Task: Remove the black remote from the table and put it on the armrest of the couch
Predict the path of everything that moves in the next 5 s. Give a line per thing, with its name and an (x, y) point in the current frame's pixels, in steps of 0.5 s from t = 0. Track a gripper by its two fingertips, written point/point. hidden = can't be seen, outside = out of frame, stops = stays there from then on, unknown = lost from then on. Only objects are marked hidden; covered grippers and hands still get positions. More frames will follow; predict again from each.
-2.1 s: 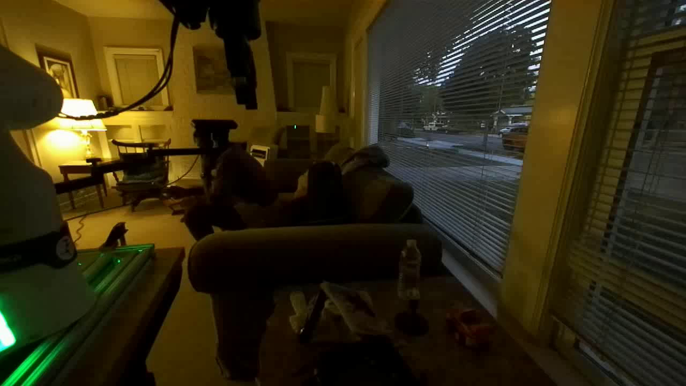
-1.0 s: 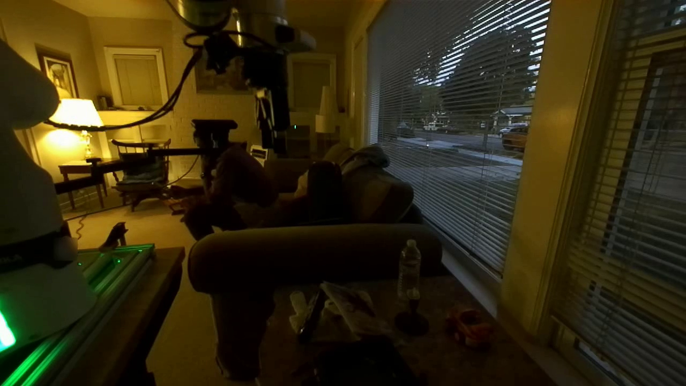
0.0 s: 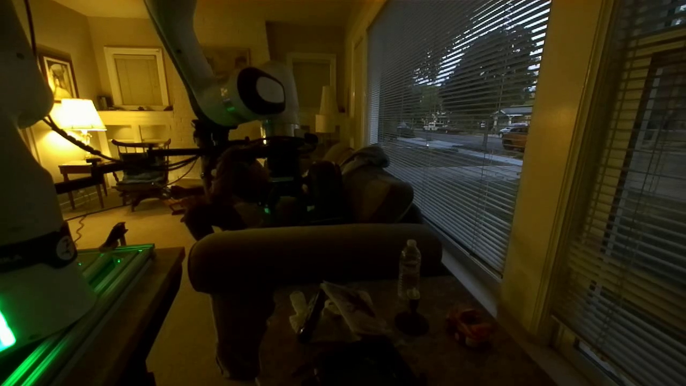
gripper: (308, 221)/(277, 223) (303, 236)/(272, 235) (304, 240)/(273, 239) (308, 262)/(276, 263) (309, 275)/(279, 278) (306, 288)/(277, 292) (319, 290)/(290, 296) (322, 294)/(294, 299) (322, 295)/(294, 300) stops

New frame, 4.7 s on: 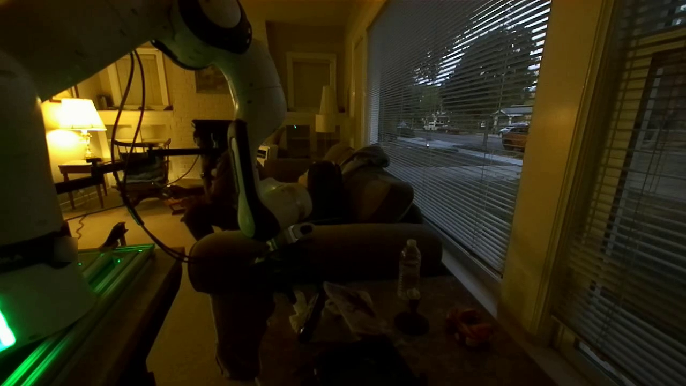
black remote: (312, 316) (312, 316) (312, 316) (311, 316) (310, 316) (306, 311) (299, 304) stops
gripper: (322, 294)/(296, 301) (321, 302)/(295, 309) (323, 308)/(297, 316) (321, 310)/(305, 315) (320, 309)/(306, 314) (315, 304)/(301, 309) (312, 293)/(297, 296) (309, 297)/(294, 297) (309, 299)/(291, 298) (303, 298)/(279, 293) (303, 296)/(279, 290)

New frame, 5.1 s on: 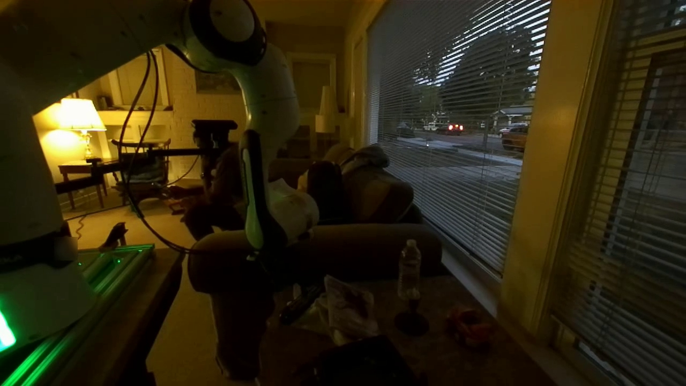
black remote: (301, 305) (301, 305) (301, 305) (300, 305) (300, 306) (300, 306) (298, 302) (292, 279) (286, 255) (278, 235) (273, 227)
gripper: (304, 294)/(280, 289) (309, 292)/(285, 287) (310, 295)/(285, 290) (306, 302)/(285, 297) (304, 308)/(283, 303) (302, 311)/(285, 308) (301, 313)/(287, 309) (300, 290)/(286, 287) (293, 268)/(278, 266) (287, 242)/(272, 243) (282, 228)/(267, 232)

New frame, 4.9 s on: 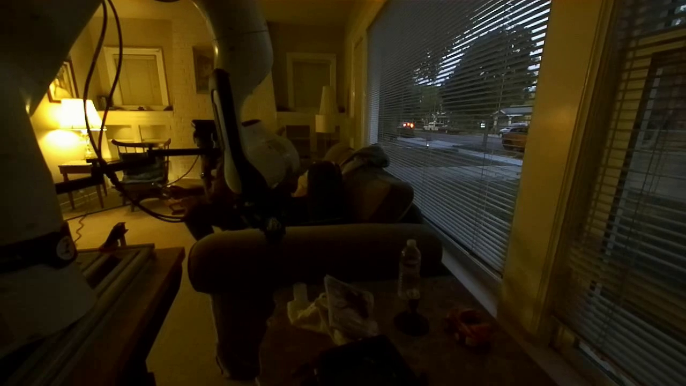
gripper: (283, 232)/(268, 235) (281, 225)/(267, 229) (280, 231)/(267, 236) (284, 228)/(272, 233) (288, 224)/(277, 230) (288, 226)/(277, 232) (290, 221)/(271, 230) (289, 213)/(267, 220) (291, 202)/(265, 206) (291, 193)/(264, 196) (294, 192)/(266, 195)

